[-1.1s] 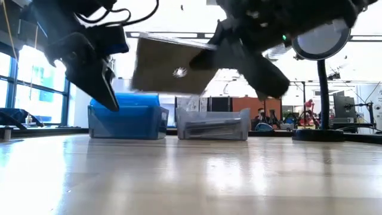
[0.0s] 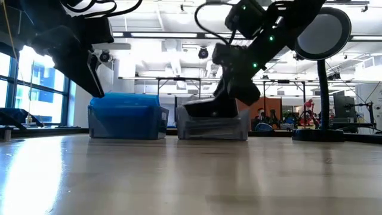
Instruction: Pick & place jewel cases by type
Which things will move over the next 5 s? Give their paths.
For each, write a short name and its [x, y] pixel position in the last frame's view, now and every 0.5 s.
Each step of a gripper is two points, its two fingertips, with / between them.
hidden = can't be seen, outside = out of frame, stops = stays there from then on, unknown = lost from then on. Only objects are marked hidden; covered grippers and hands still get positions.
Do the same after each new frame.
black jewel case: [211, 109] [212, 118] stops
left gripper: [100, 98]/[104, 96] [94, 45]/[97, 43] [80, 24]/[82, 22] [80, 39]/[82, 36] [83, 59]/[85, 57] [87, 80]/[88, 78] stops
right gripper: [211, 106]/[213, 96] [228, 30]/[225, 22] [267, 11]/[267, 8] [279, 22]/[281, 20] [283, 36]/[285, 34] [288, 50]/[289, 48] stops

